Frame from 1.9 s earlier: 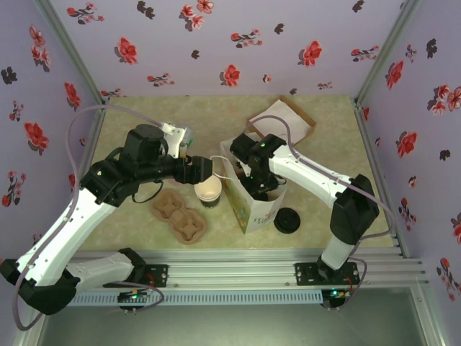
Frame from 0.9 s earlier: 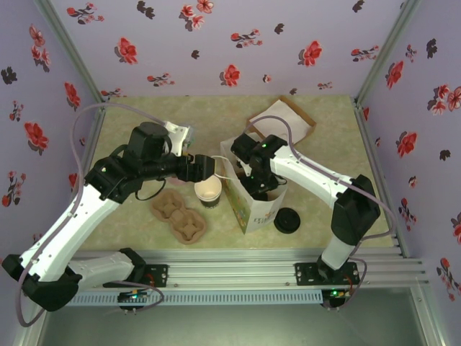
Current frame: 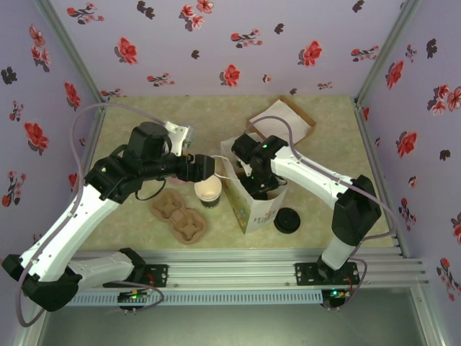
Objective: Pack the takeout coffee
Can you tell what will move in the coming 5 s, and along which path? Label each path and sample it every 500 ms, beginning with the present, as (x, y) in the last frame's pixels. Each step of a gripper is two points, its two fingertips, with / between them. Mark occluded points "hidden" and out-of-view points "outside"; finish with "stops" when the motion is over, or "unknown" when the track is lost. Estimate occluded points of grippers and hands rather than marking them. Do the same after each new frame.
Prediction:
robot's right gripper: (245, 199)/(262, 192) (243, 200)/(262, 192) (243, 200)/(263, 192) (242, 201)/(265, 192) (243, 201)/(266, 191) (244, 201)/(267, 191) (244, 199)/(268, 189) (244, 196)/(269, 186) (244, 194)/(269, 184) (244, 193)/(270, 182) (245, 189)/(270, 179)

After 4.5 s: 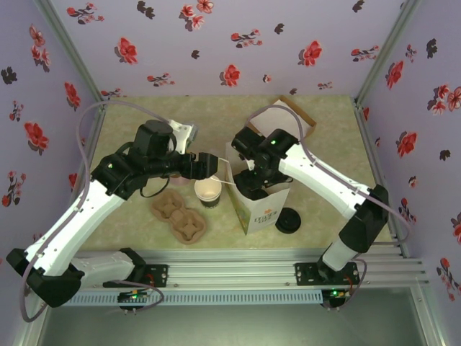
robot's left gripper: (196, 156)/(217, 161) (197, 155)/(218, 160) (202, 156)/(223, 163) (206, 153)/(226, 161) (210, 146)/(231, 155) (226, 141)/(248, 152) (222, 141)/(247, 150) (196, 145)/(222, 154) (166, 152)/(192, 154) (160, 159)/(178, 158) (172, 154)/(182, 154)
robot's right gripper: (244, 193)/(270, 182) (245, 189)/(271, 179) (246, 182)/(272, 172) (252, 176)/(278, 167) (266, 170)/(291, 160) (293, 172)/(319, 163) (300, 173)/(328, 166) (276, 161)/(306, 154) (283, 122)/(314, 124) (295, 140)/(322, 148) (302, 153)/(329, 162)

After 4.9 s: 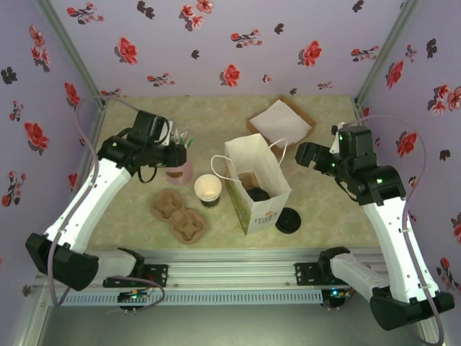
green straw: hidden hidden (171, 153) (171, 153) (171, 153) (171, 152) (171, 147) (171, 130) (195, 129) (219, 128) (235, 145)
robot's left gripper: (172, 156)/(182, 156) (177, 148)/(186, 148) (179, 134)/(187, 134) (176, 135)/(185, 135) (176, 137)/(184, 137) (179, 139)/(180, 139) (173, 131)/(173, 131) (161, 112)/(161, 112) (168, 99)/(168, 99) (193, 108)/(193, 108) (227, 123)/(227, 123)

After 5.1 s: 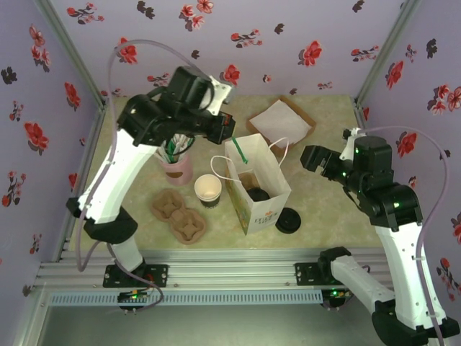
green straw: (238, 148) (240, 154) (241, 159) hidden hidden hidden hidden hidden hidden hidden hidden
robot's left gripper: (233, 127)/(233, 127) (245, 144)/(245, 144) (246, 147)/(251, 150) (242, 144)/(257, 153) (219, 124)/(248, 138) (205, 99)/(230, 101) (221, 95)/(243, 94) (225, 97)/(246, 95) stops
robot's right gripper: (307, 151)/(333, 160) (305, 157)/(331, 165) (304, 158)/(330, 167) (303, 159)/(329, 168) (310, 160)/(338, 170) (297, 136)/(324, 143) (285, 122)/(302, 124) (279, 124)/(289, 124) (277, 126)/(288, 125) (278, 130)/(286, 129) (280, 130)/(282, 129)

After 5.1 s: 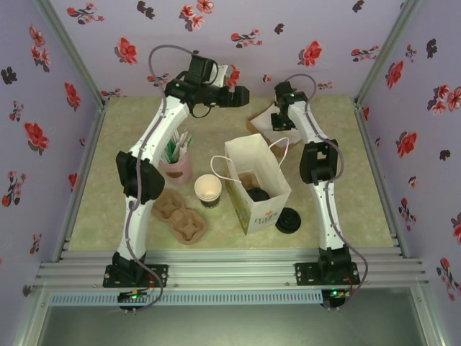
white napkin: (280, 124) (281, 123) (281, 123) (281, 123) (282, 119) (282, 115) (285, 98) (283, 85) (266, 104) (259, 126) (259, 150)
robot's left gripper: (227, 100)/(247, 99) (226, 107)/(247, 105) (226, 108)/(246, 106) (226, 107)/(246, 106) (226, 108)/(246, 107) (221, 105)/(242, 104) (220, 100)/(241, 104) (223, 98)/(246, 113) (228, 106)/(248, 138) (239, 122)/(253, 158) (249, 142)/(256, 178)
robot's right gripper: (281, 129)/(282, 129) (282, 121)/(284, 121) (282, 123)/(286, 123) (278, 126)/(289, 126) (282, 127)/(282, 127) (287, 112)/(287, 112) (291, 107)/(292, 107) (297, 87)/(297, 88) (284, 101)/(284, 101) (255, 139)/(255, 139) (253, 153)/(253, 153)

